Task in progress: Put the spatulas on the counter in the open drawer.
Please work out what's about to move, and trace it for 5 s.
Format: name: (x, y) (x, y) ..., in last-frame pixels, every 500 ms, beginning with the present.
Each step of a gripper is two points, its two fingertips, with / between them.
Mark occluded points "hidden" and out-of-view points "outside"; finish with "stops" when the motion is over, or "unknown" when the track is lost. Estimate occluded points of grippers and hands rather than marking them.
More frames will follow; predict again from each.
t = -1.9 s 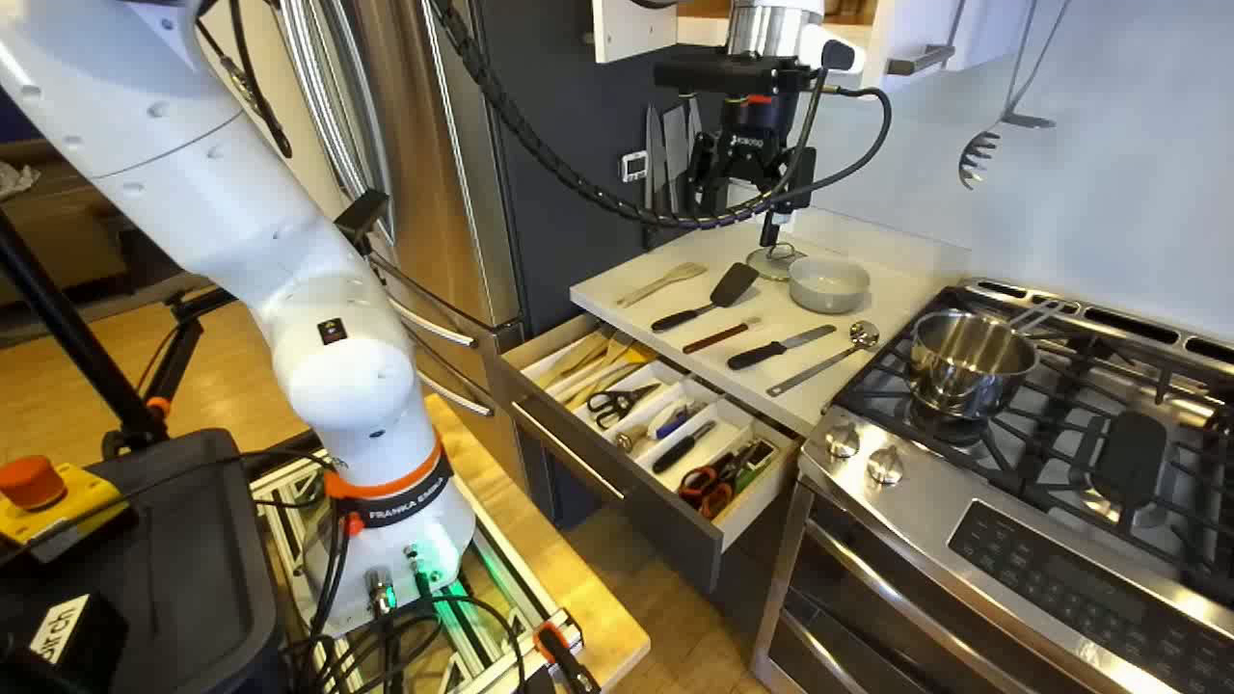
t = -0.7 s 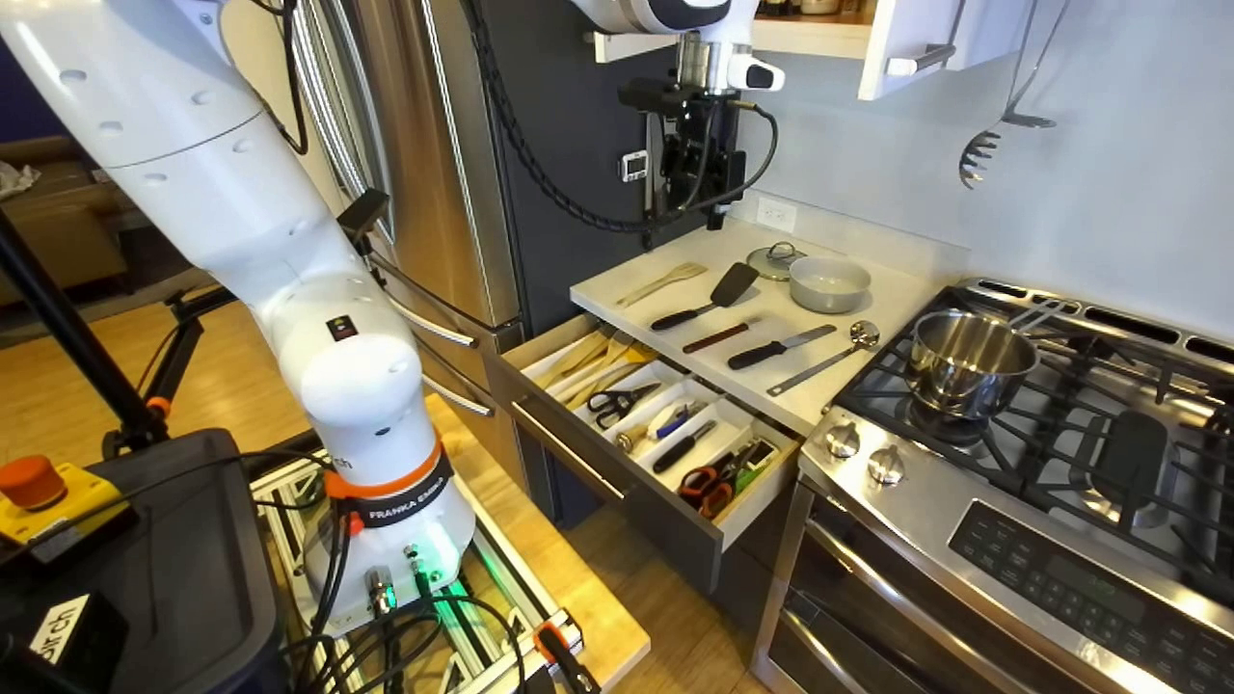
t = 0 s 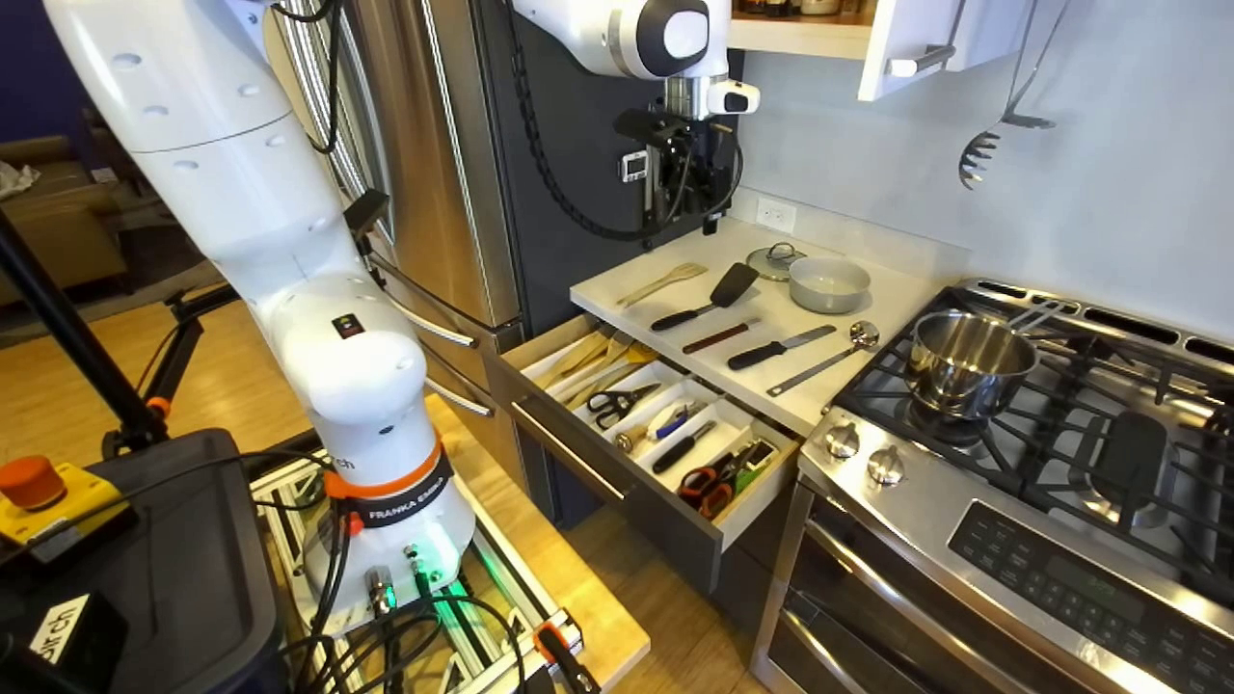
wooden spatula: (663, 283) (663, 283) (663, 283) (663, 283) (663, 283) (663, 283) (663, 283) (663, 283) (662, 283) (645, 274) (619, 267)
gripper: (711, 233)/(678, 218) (699, 237)/(668, 223) (661, 261)/(633, 248) (662, 264)/(633, 251) (668, 263)/(637, 252) (672, 274)/(642, 264) (676, 279)/(649, 268) (672, 287)/(648, 276) (664, 287)/(655, 283) (649, 277)/(642, 274) (623, 269)/(617, 266)

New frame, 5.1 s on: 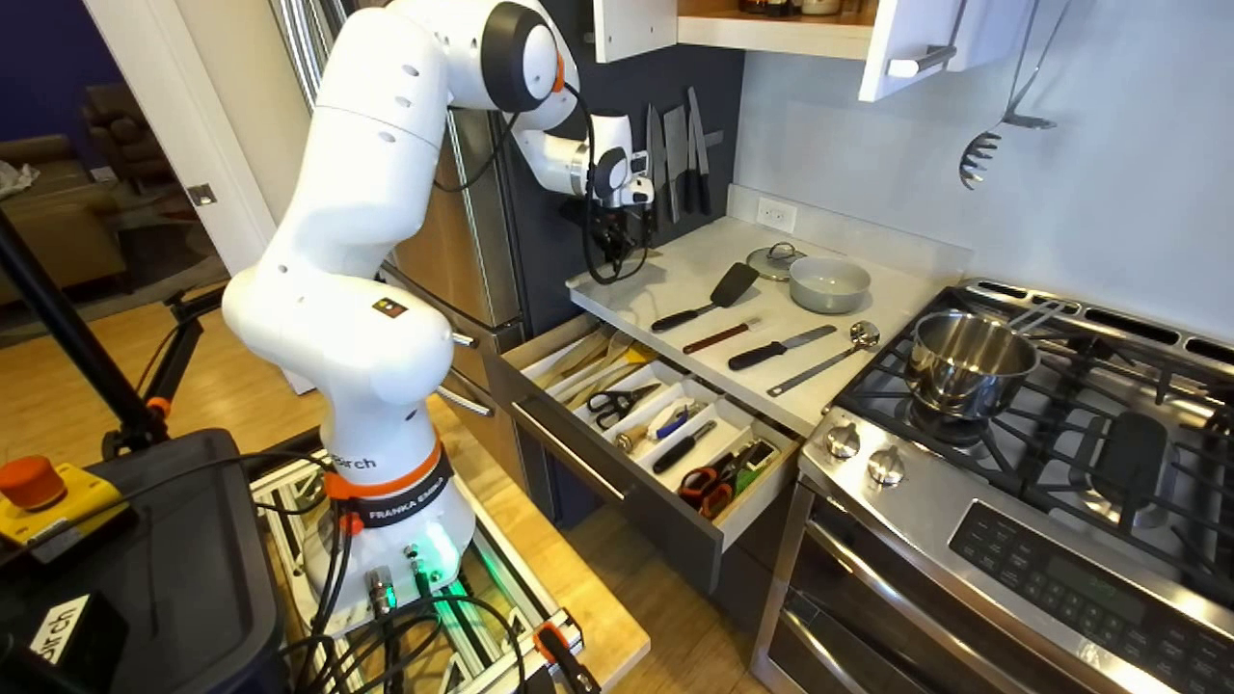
wooden spatula: (615, 266) (568, 277) (543, 302) (550, 328) (569, 338) (577, 345) (579, 350) stops
gripper: (619, 270)/(612, 266) (575, 282)/(568, 278) (545, 310)/(538, 305) (554, 336)/(548, 331) (581, 344)/(575, 339) (588, 343)/(582, 338) (598, 336)/(582, 324) (611, 299)/(583, 281) (670, 299)/(644, 280) (695, 310)/(669, 292) (681, 320)/(663, 308)

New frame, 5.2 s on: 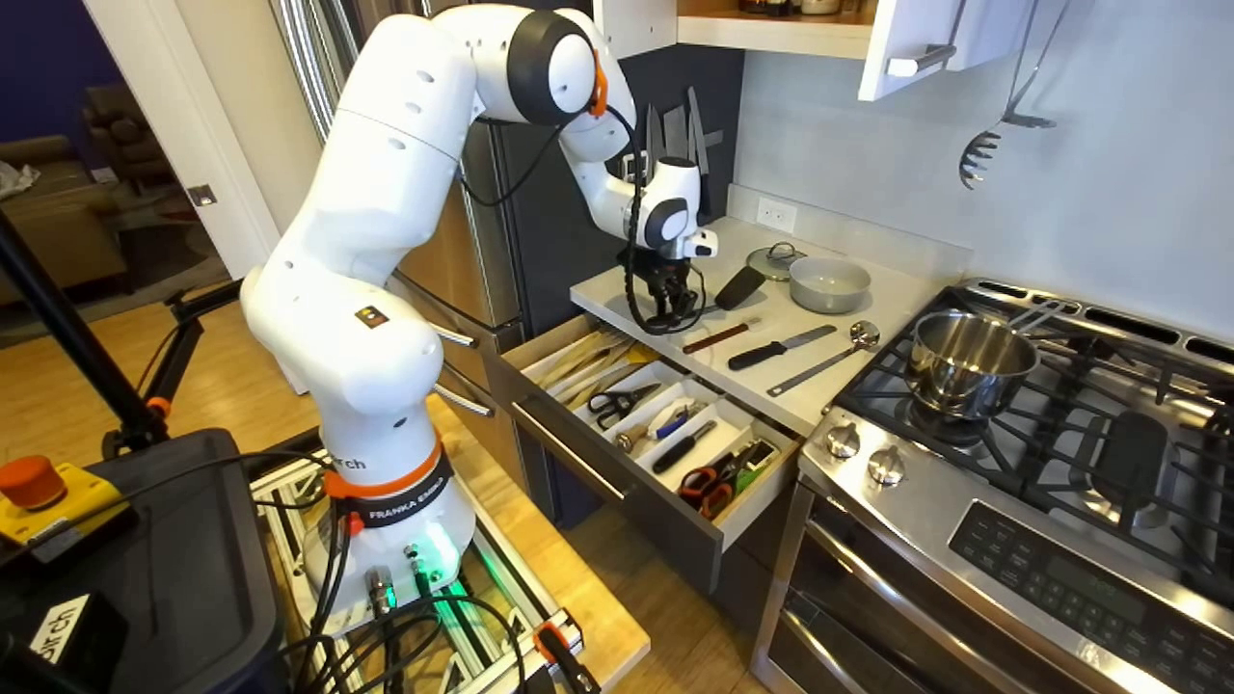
black spatula: (713, 301) (713, 301) (698, 287) (667, 276) (611, 284) (576, 312) (565, 346) (591, 368) (608, 377) (616, 382) (622, 387)
gripper: (677, 325)/(663, 315) (679, 327)/(663, 316) (673, 316)/(663, 310) (636, 299)/(627, 292) (572, 293)/(564, 284) (534, 314)/(526, 304) (523, 343)/(517, 333) (552, 372)/(544, 363) (580, 387)/(572, 379) (596, 394)/(588, 386) (604, 399)/(596, 391)

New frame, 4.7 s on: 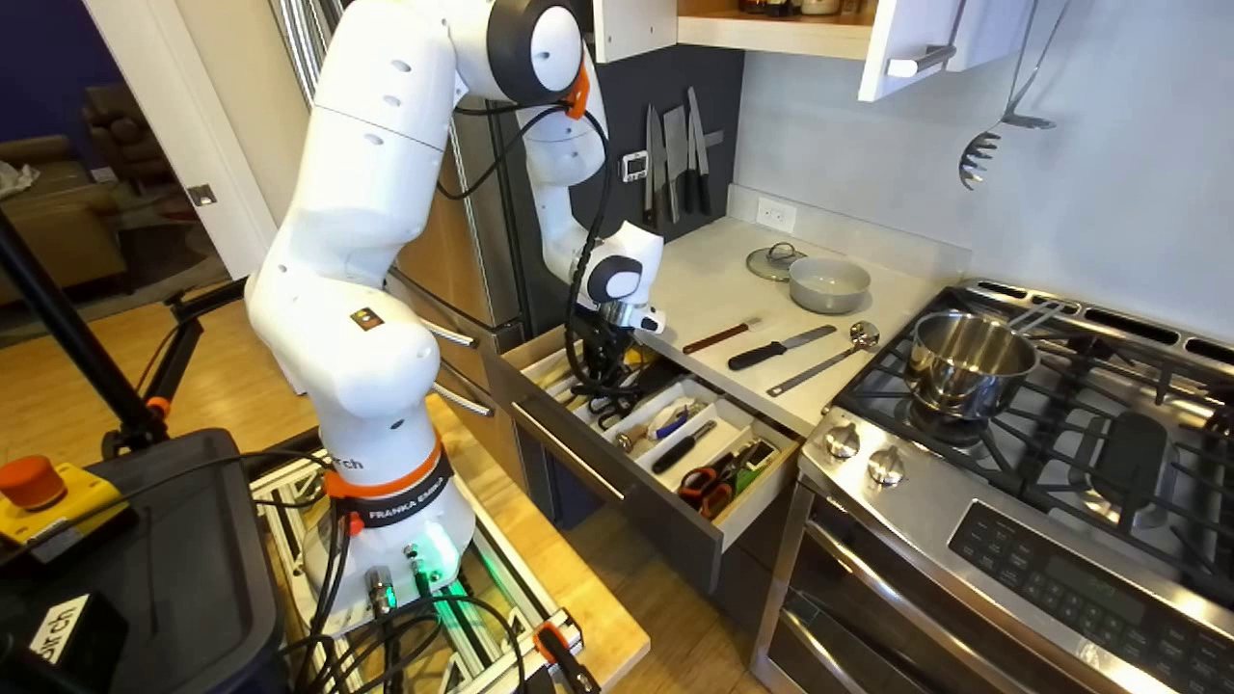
small brown-handled spatula: (721, 335) (721, 335) (721, 335) (721, 335) (721, 335) (721, 335) (721, 335) (721, 335) (721, 337) (706, 333) (685, 327)
gripper: (600, 397)/(592, 389) (605, 400)/(596, 391) (619, 390)/(596, 370) (660, 348)/(637, 327) (672, 325)/(650, 305) (727, 335)/(704, 318) (735, 338)/(713, 320) (728, 344)/(708, 326) (722, 344)/(714, 337) (712, 338)/(707, 334) (688, 330)/(681, 326)

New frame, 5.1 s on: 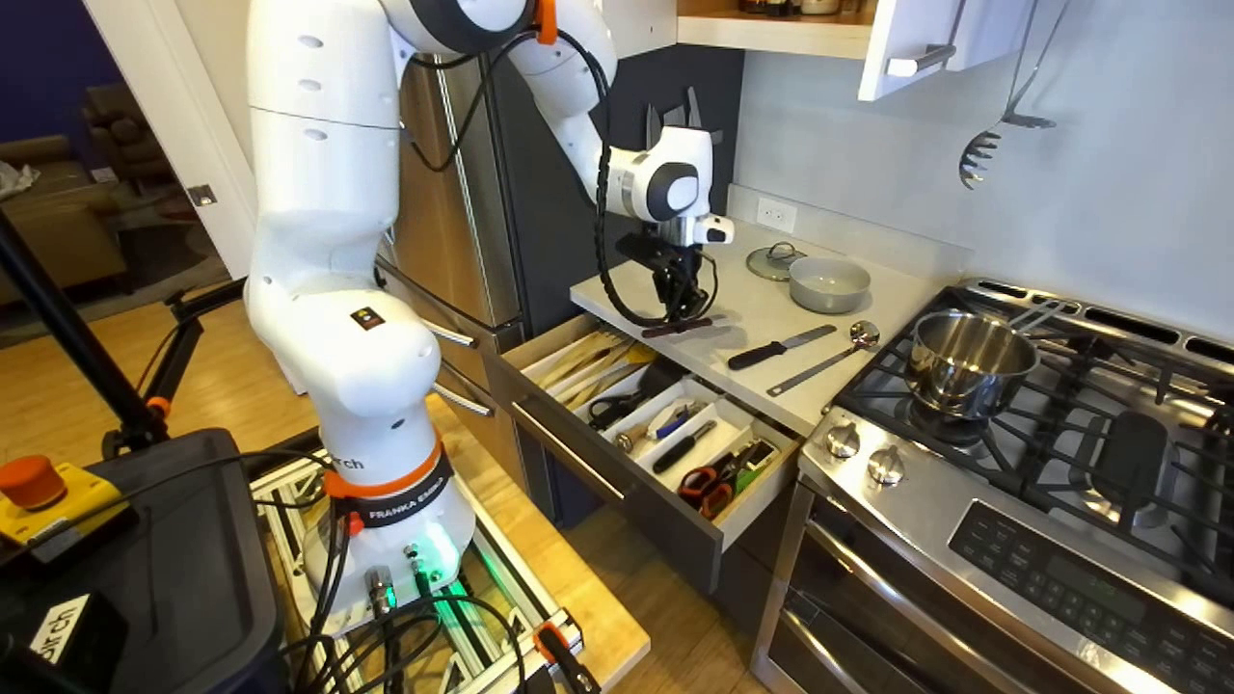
small brown-handled spatula: (683, 326) (638, 345) (621, 372) (636, 391) (644, 397) (653, 404) (656, 406) (654, 411) (654, 418) (654, 425) (654, 428)
gripper: (682, 332)/(675, 328) (637, 347)/(629, 343) (618, 377)/(610, 372) (641, 394)/(633, 390) (651, 405)/(644, 401) (668, 403)/(660, 399) (667, 407)/(659, 402) (659, 409)/(651, 405) (658, 413)/(647, 407) (686, 397)/(655, 381) (728, 354)/(696, 335)

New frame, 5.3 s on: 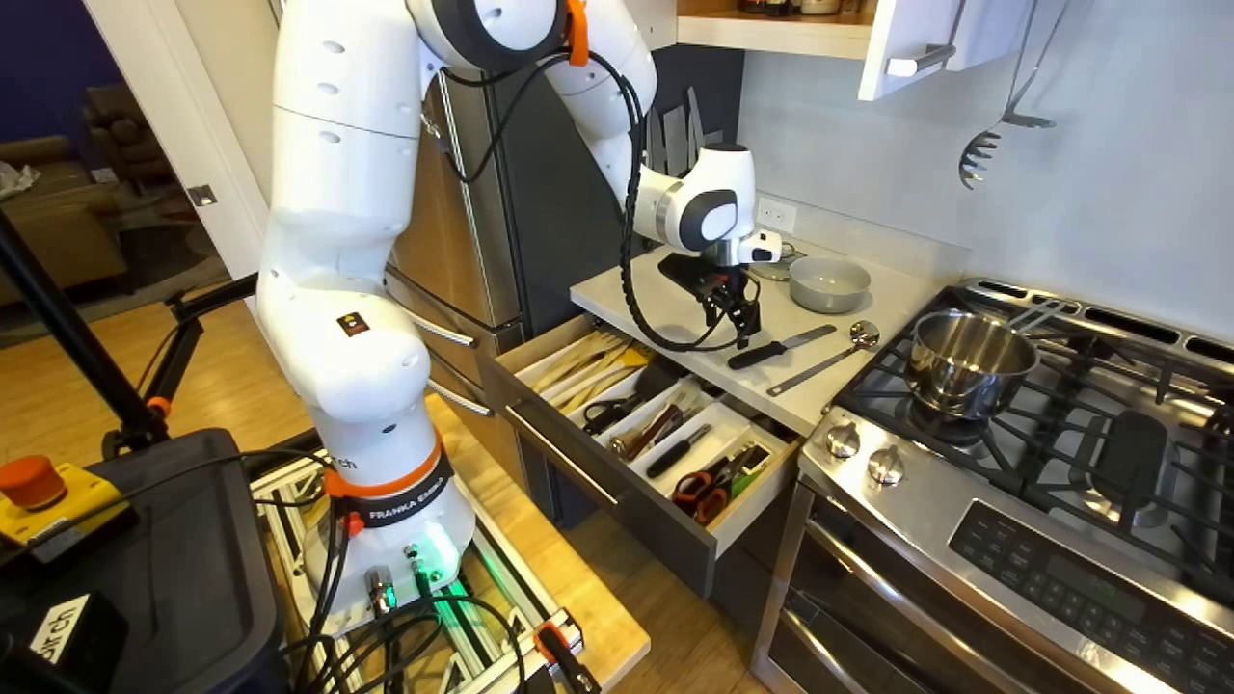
black-handled metal icing spatula: (779, 347) (779, 347) (777, 346) (775, 344) (773, 343) (743, 335) (690, 351) (646, 368) (643, 389) (660, 414) (673, 430)
gripper: (743, 346)/(713, 326) (764, 342)/(736, 321) (774, 350)/(748, 330) (772, 358)/(754, 345) (762, 352)/(754, 346) (734, 344)/(725, 338) (670, 357)/(660, 350) (637, 377)/(626, 369) (639, 398)/(628, 390) (664, 424)/(652, 417) (672, 440)/(662, 433)

